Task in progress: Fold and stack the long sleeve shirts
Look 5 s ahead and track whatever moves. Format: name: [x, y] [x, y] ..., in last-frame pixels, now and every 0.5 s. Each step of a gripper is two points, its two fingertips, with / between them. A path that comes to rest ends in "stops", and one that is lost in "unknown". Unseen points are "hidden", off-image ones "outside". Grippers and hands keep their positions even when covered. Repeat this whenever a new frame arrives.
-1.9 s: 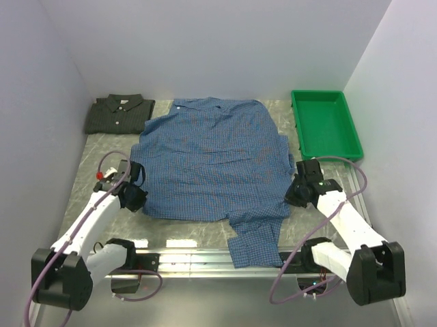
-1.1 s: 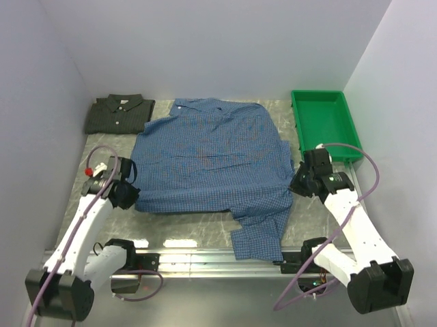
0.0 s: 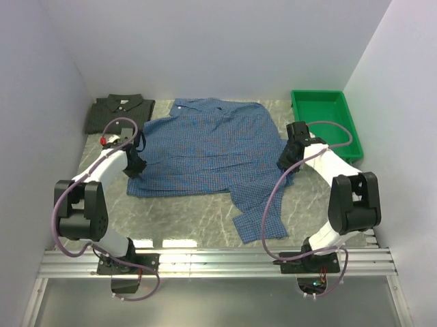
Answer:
blue checked long sleeve shirt: [216, 158] [216, 158] [216, 158] [216, 158] [212, 151] [212, 150] [212, 150] [212, 150] [212, 150] [211, 151] [207, 160]
robot's left gripper: [135, 176]/[140, 172] [121, 171]/[140, 156] [126, 182]/[146, 170] [129, 184]/[150, 172] [129, 184]/[150, 172] [130, 184]/[151, 172] [138, 183]/[157, 172] [143, 181]/[162, 170] [139, 182]/[157, 170] [137, 184]/[155, 172] [120, 196]/[137, 180]
robot's right gripper: [280, 167]/[286, 170] [269, 169]/[285, 175] [249, 222]/[265, 219] [253, 227]/[253, 227] [249, 169]/[249, 169] [250, 127]/[250, 127] [245, 130]/[246, 130] [244, 121]/[256, 121] [268, 165]/[278, 168] [282, 177]/[288, 183] [279, 186]/[286, 192]

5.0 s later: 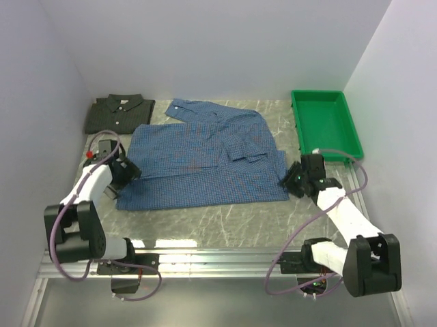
robot's left gripper: [121, 194]/[138, 178] [147, 197]/[166, 185] [147, 201]/[166, 189] [139, 175]/[160, 164] [137, 182]/[159, 173] [134, 181]/[155, 173] [134, 182]/[156, 173] [134, 182]/[156, 173] [133, 182]/[155, 173] [134, 183]/[155, 174] [131, 186]/[153, 176]
robot's right gripper: [279, 183]/[286, 189] [274, 173]/[282, 178] [290, 167]/[296, 172] [250, 144]/[260, 143] [228, 157]/[240, 148] [233, 162]/[241, 152] [237, 150]/[237, 149] [237, 135]/[237, 135] [241, 106]/[241, 106] [252, 90]/[252, 90] [236, 122]/[236, 122]

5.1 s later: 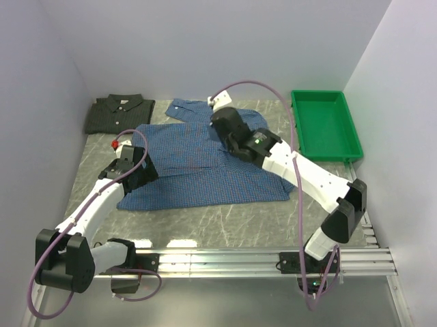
robot's left gripper: [130, 186]/[152, 176] [131, 185]/[153, 176] [137, 183]/[159, 174] [190, 166]/[209, 162] [206, 162]/[224, 159] [206, 160]/[224, 154] [199, 165]/[217, 156] [181, 157]/[198, 144] [141, 167]/[160, 154] [134, 176]/[154, 164] [130, 177]/[150, 164]
robot's right gripper: [230, 132]/[230, 132] [249, 112]/[249, 112] [259, 88]/[259, 88] [252, 94]/[252, 94] [250, 98]/[250, 98] [257, 113]/[257, 113] [250, 130]/[250, 130] [234, 145]/[234, 145] [202, 172]/[202, 172] [186, 173]/[186, 173] [168, 173]/[168, 173]

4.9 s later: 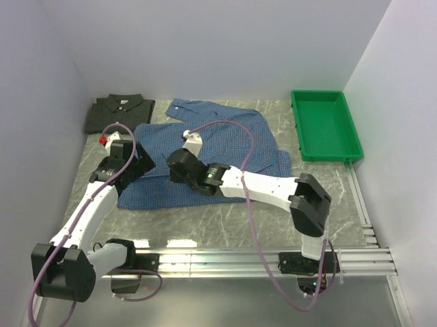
robot's left gripper: [130, 176]/[150, 163] [129, 177]/[148, 164] [137, 180]/[154, 167] [146, 194]/[159, 182] [154, 194]/[163, 185] [160, 186]/[161, 185] [154, 168]/[154, 168] [142, 182]/[156, 174] [148, 171]/[165, 159] [152, 182]/[166, 169] [146, 180]/[163, 166]
robot's right gripper: [171, 171]/[171, 171] [157, 184]/[158, 184] [181, 171]/[194, 169] [237, 165]/[247, 167] [244, 169]/[253, 171] [247, 170]/[256, 173] [253, 177]/[262, 182] [250, 178]/[258, 182] [235, 158]/[243, 162] [248, 167]/[253, 173] [241, 164]/[250, 166]

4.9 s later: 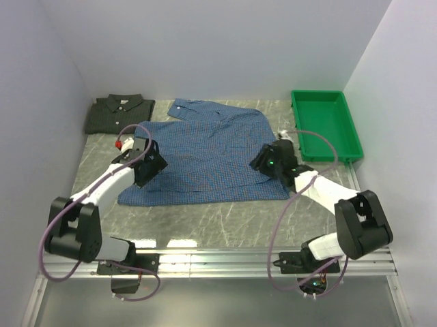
blue checked long sleeve shirt: [206, 159] [207, 159] [208, 164] [211, 169] [212, 170] [216, 177] [217, 184] stops
robot's left gripper: [146, 181]/[163, 167] [148, 190]/[165, 178] [147, 193]/[163, 180] [141, 206]/[158, 191] [152, 190]/[168, 178] [154, 199]/[168, 185] [142, 195]/[158, 179] [134, 157]/[148, 142] [142, 160]/[148, 152] [143, 158]/[143, 158] [141, 159]/[141, 159]
robot's right gripper: [250, 164]/[258, 168] [229, 186]/[238, 185] [231, 197]/[241, 196] [241, 208]/[251, 207] [233, 182]/[243, 182] [240, 202]/[250, 202] [249, 192]/[261, 193] [264, 144]/[282, 150] [264, 139]/[279, 144] [269, 140]/[279, 143] [273, 139]/[274, 139]

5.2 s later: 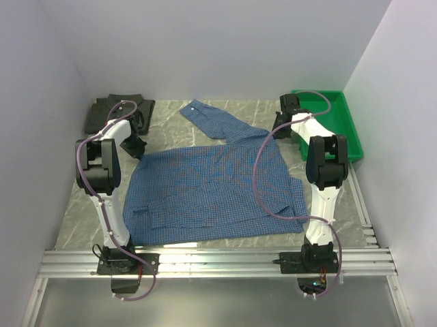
blue checked long sleeve shirt: [216, 187] [216, 187] [216, 190] [217, 195] stops
robot's left gripper: [140, 159]/[140, 159] [135, 156]/[135, 156] [131, 167]/[131, 167] [130, 186]/[130, 186] [133, 197]/[133, 196] [125, 199]/[137, 188] [131, 191]/[144, 179] [134, 194]/[145, 185] [140, 191]/[142, 189] [142, 192]/[142, 192] [139, 199]/[142, 196]
robot's right gripper: [275, 138]/[275, 138] [276, 137]/[276, 137] [279, 145]/[279, 145] [283, 162]/[283, 162] [285, 180]/[285, 180] [283, 181]/[290, 185] [253, 174]/[265, 176] [252, 179]/[263, 180] stops

